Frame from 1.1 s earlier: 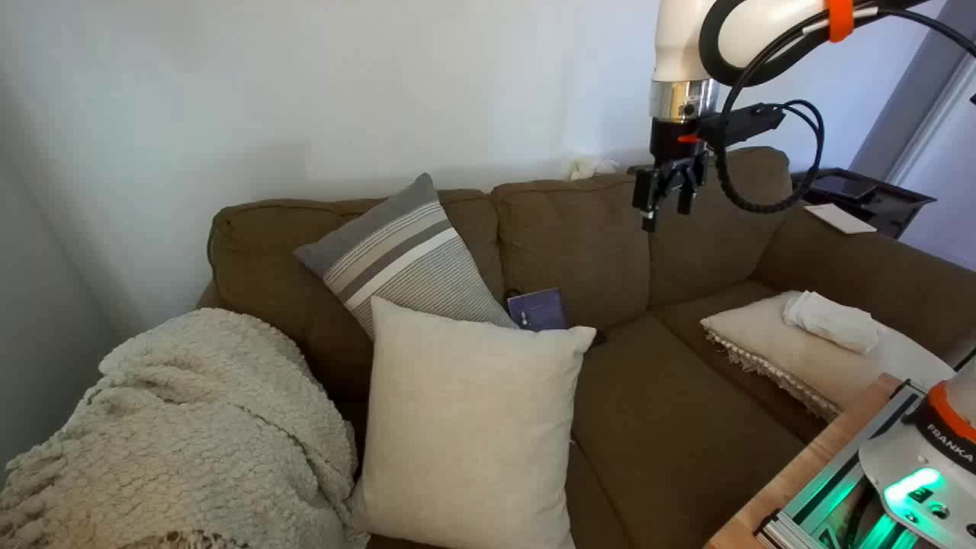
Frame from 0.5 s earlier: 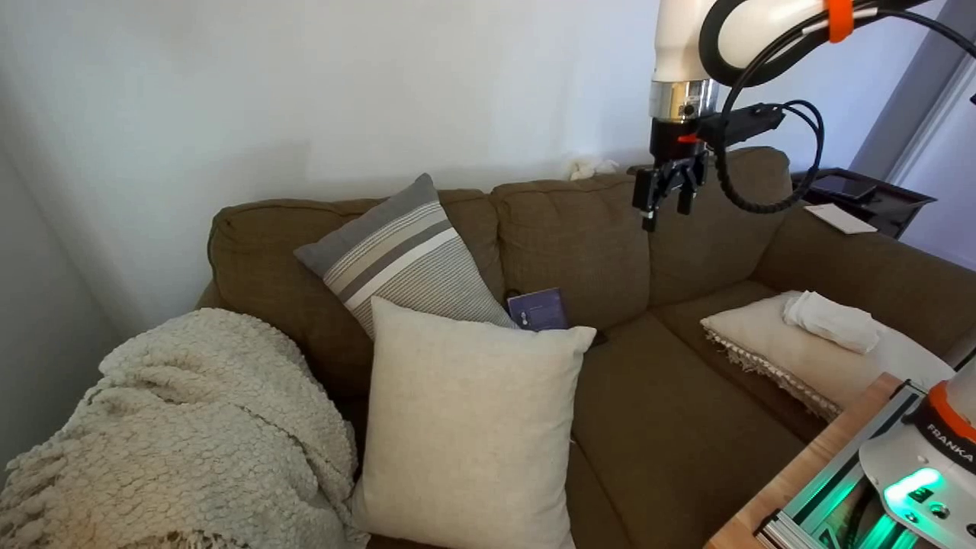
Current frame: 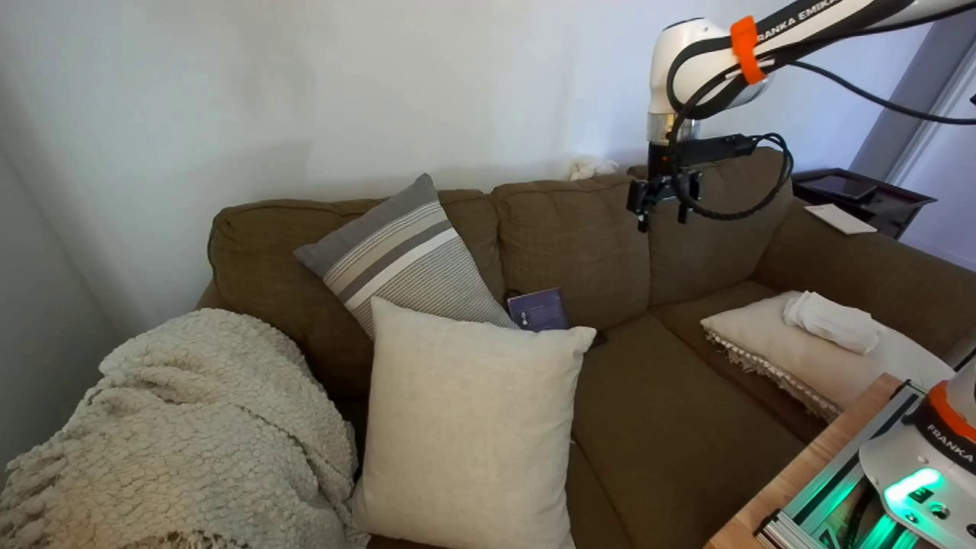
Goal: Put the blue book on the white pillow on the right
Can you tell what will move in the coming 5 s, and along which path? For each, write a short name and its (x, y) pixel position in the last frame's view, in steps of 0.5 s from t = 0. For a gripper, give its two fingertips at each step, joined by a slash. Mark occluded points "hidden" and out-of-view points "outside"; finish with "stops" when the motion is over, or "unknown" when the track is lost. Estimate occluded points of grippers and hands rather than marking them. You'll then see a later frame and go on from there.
gripper: (681, 222)/(645, 231) (667, 234)/(631, 240) (668, 233)/(629, 236) (630, 292)/(592, 284) (627, 297)/(591, 284) (597, 299)/(573, 283) (570, 308)/(549, 293) (560, 304)/(539, 288) (560, 311)/(542, 293) (565, 317)/(554, 308) (543, 306)/(530, 293)

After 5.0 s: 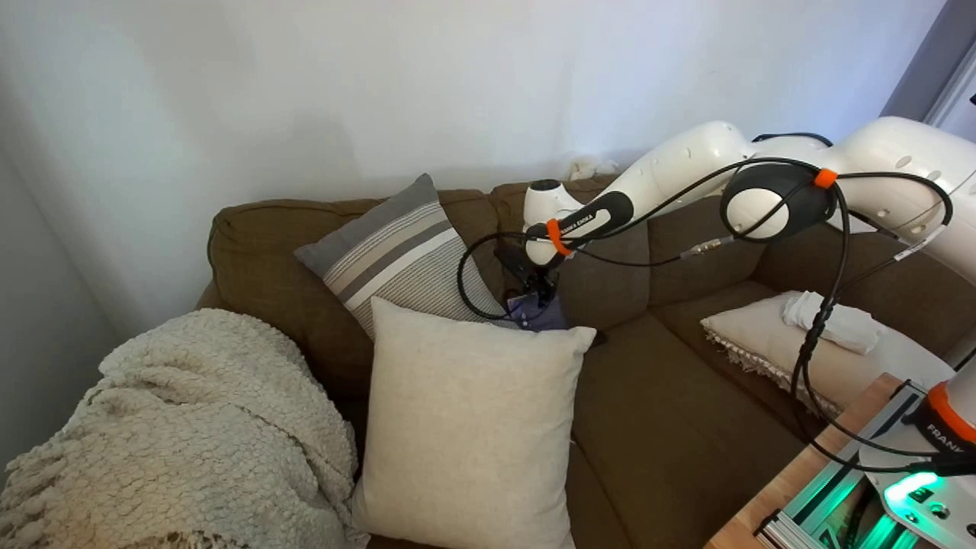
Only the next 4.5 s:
blue book: (540, 323) (540, 323) (540, 323) (540, 323) (540, 323) (541, 325) (546, 326) (557, 324) (592, 284) (625, 259)
gripper: (543, 306)/(530, 293) (528, 297)/(508, 276) (550, 305)/(532, 285) (564, 313)/(547, 293) (562, 313)/(545, 294) (568, 318)/(554, 301) (560, 312)/(554, 307) (562, 311)/(560, 309) (602, 259)/(600, 257) (639, 234)/(638, 232)

